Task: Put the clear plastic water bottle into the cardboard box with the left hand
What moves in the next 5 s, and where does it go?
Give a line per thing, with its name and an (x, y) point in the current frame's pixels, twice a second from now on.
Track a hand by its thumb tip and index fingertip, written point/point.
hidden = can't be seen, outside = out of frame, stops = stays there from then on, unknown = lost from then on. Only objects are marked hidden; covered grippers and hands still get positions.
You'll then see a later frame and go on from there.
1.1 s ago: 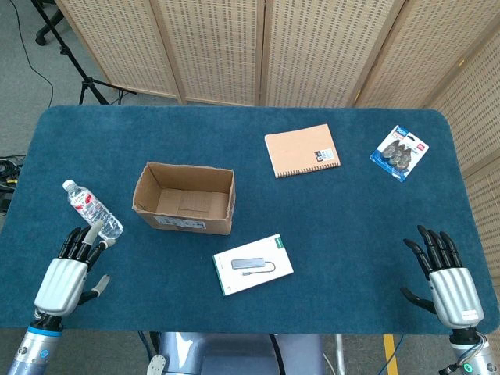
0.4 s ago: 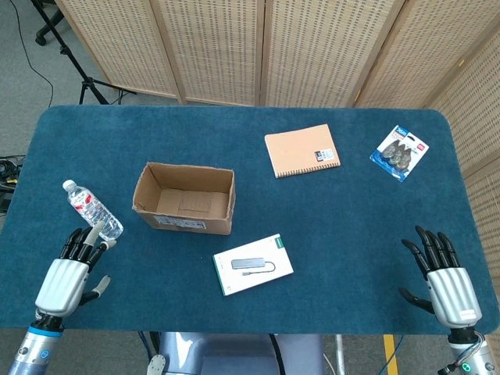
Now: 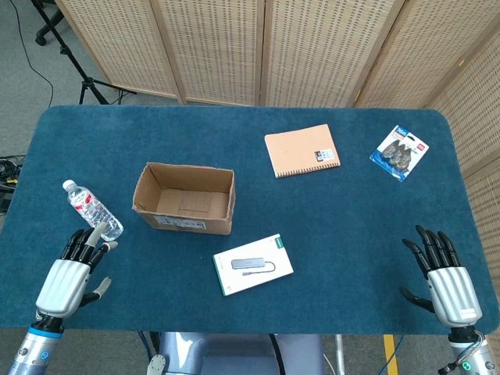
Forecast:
clear plastic water bottle: (94, 211) (94, 211) (94, 211) (94, 211) (94, 211) (94, 211) (95, 212) (95, 212) (93, 216) (100, 215) (99, 198)
left robot hand: (109, 278)/(116, 244) (100, 268)/(108, 224) (77, 259)/(93, 209) (38, 247)/(56, 199) (41, 239)/(59, 195) (55, 234)/(67, 191) (73, 227)/(87, 186) (80, 229)/(97, 190) (83, 222)/(95, 197) (87, 220)/(98, 195) (87, 204)/(97, 179)

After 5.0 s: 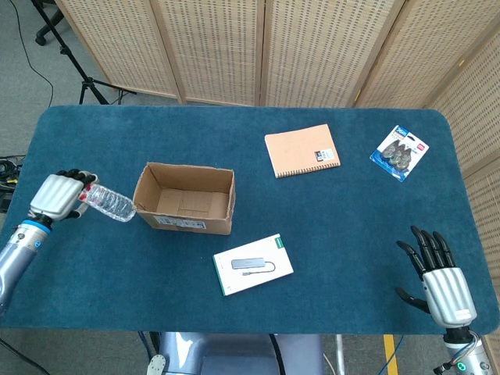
clear plastic water bottle: (99, 198) (95, 181) (130, 168) (176, 170) (216, 187) (211, 193) (201, 202) (205, 202) (211, 201) stops
left robot hand: (87, 204)/(97, 179) (81, 187)/(91, 162) (118, 177)/(123, 150) (164, 180)/(170, 152) (202, 193)/(211, 164) (195, 198)/(204, 170) (185, 208)/(195, 179) (182, 215)/(193, 177) (167, 228)/(178, 184) (141, 244)/(151, 199) (112, 265)/(124, 224)
right robot hand: (396, 288)/(398, 242) (395, 288)/(396, 243) (395, 287)/(398, 241) (397, 287)/(400, 240) (402, 284)/(406, 237) (401, 284)/(405, 238) (401, 285)/(406, 238) (401, 283)/(408, 237) (400, 283)/(407, 237) stops

